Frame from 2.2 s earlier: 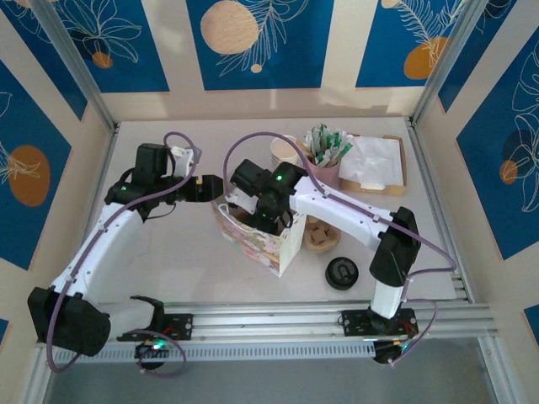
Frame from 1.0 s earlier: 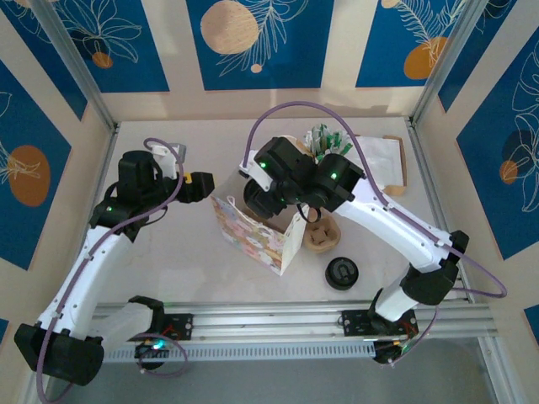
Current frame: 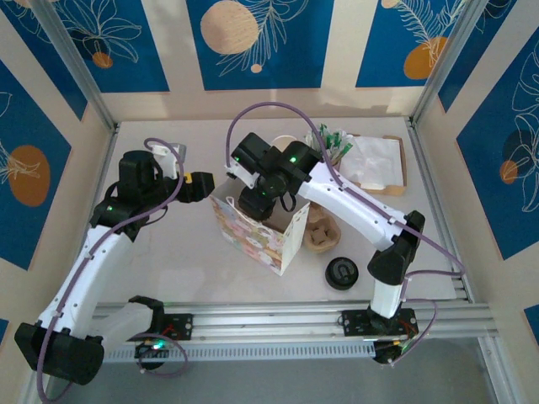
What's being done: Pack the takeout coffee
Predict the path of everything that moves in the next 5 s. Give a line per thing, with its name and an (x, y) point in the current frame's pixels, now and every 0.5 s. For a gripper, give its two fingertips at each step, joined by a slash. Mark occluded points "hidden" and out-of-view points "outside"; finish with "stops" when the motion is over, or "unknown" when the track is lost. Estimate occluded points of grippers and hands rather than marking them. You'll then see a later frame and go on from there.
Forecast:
robot's right gripper: (251, 205)/(264, 188) (254, 215)/(266, 198) (253, 220)/(264, 204) (251, 222)/(262, 206) (246, 221)/(258, 205) (244, 220)/(256, 205) (246, 221)/(258, 205) (249, 217)/(263, 202) (251, 217)/(264, 203) stops

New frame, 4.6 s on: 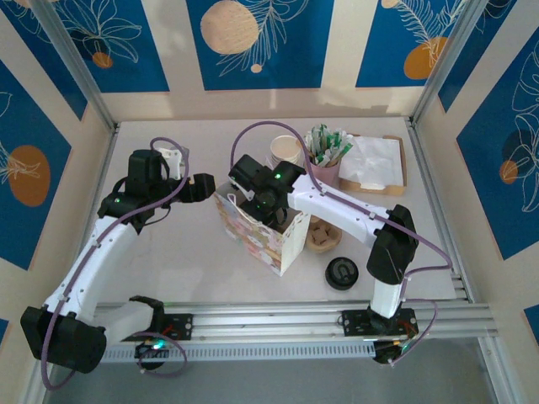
robot's left gripper: (192, 182)/(214, 182) (192, 183)/(214, 182) (192, 182)/(214, 182) (192, 182)/(214, 182) (192, 183)/(214, 182) (193, 183)/(214, 182) (193, 183)/(214, 182) (193, 183)/(214, 182) (193, 183)/(214, 182) (193, 183)/(214, 182) (178, 176)/(202, 175)

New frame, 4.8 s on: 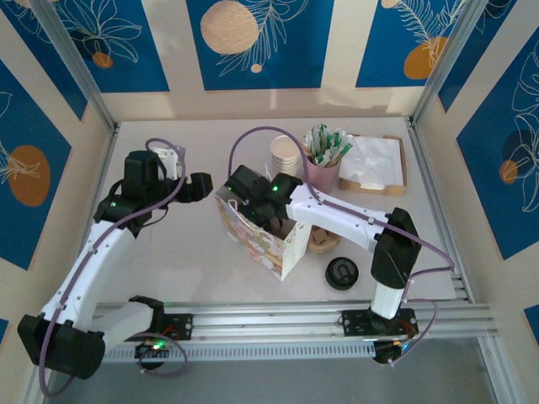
robot's left gripper: (188, 180)/(211, 180) (173, 176)/(198, 174) (180, 178)/(204, 177) (181, 178)/(205, 177) (182, 179)/(206, 178) (182, 179)/(206, 178) (182, 179)/(206, 178) (200, 178)/(216, 179) (216, 189)/(228, 192) (215, 187)/(226, 190) (213, 186)/(225, 188)
robot's right gripper: (245, 217)/(260, 204) (238, 213)/(254, 202) (242, 215)/(258, 203) (243, 216)/(260, 205) (244, 216)/(260, 204) (249, 219)/(265, 207) (249, 221)/(265, 209) (250, 220)/(266, 208) (250, 220)/(266, 209) (250, 222)/(266, 210) (252, 226)/(269, 214)

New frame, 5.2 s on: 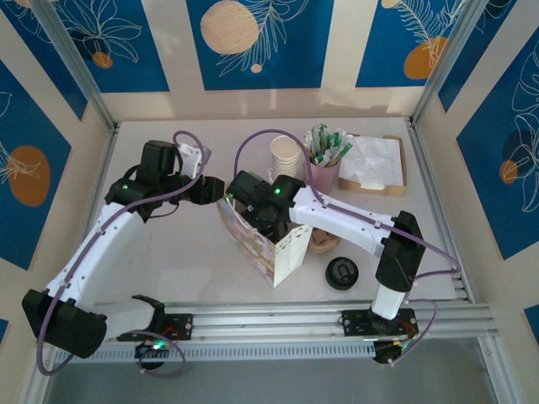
robot's right gripper: (251, 226)/(268, 214) (249, 224)/(265, 212) (247, 224)/(264, 212) (250, 223)/(267, 212) (247, 224)/(264, 214) (247, 223)/(264, 211) (247, 221)/(264, 209) (248, 219)/(264, 208) (247, 219)/(264, 208) (247, 216)/(264, 206) (243, 214)/(261, 205)

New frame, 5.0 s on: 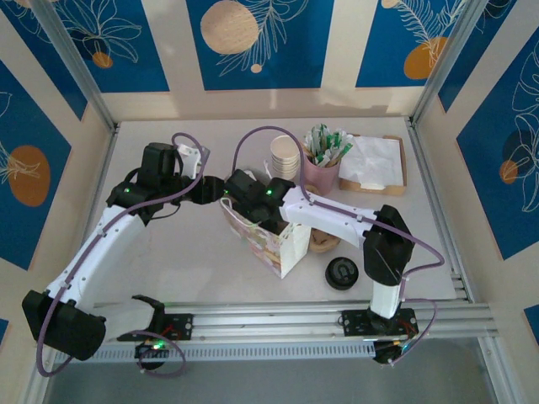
robot's left gripper: (213, 184)/(225, 186) (212, 185)/(224, 187) (207, 179)/(223, 182) (205, 179)/(222, 183) (200, 177)/(219, 182) (199, 177)/(218, 181) (199, 178)/(218, 181) (192, 178)/(213, 181) (179, 176)/(202, 178) stops
robot's right gripper: (243, 214)/(261, 205) (243, 215)/(263, 205) (242, 213)/(266, 201) (238, 204)/(266, 191) (238, 197)/(262, 185) (239, 196)/(264, 183) (242, 188)/(267, 172) (284, 161)/(310, 147) (350, 142)/(372, 144) (319, 155)/(337, 152) (287, 154)/(299, 144)

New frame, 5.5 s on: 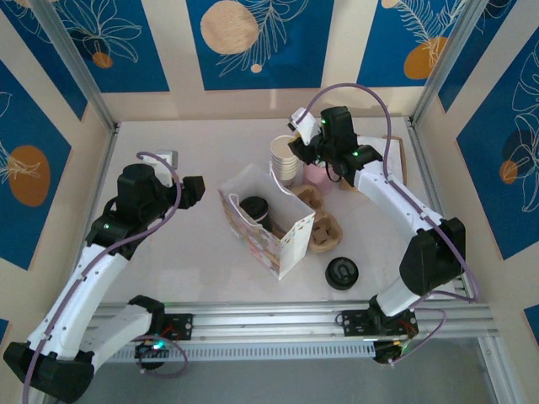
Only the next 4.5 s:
brown wrapped straw: hidden hidden (324, 148) (324, 167) (295, 194) hidden (280, 232) stops
robot's left gripper: (179, 177)/(200, 178) (180, 177)/(201, 178) (180, 177)/(201, 178) (190, 179)/(207, 181) (196, 179)/(212, 182) stops
robot's right gripper: (291, 142)/(296, 137) (298, 127)/(298, 126) (336, 101)/(337, 101) (340, 130)/(340, 130) (282, 161)/(282, 160) (259, 191)/(263, 187) (273, 174)/(280, 167) (375, 129)/(387, 132) (373, 149)/(384, 157) (354, 161)/(370, 167)

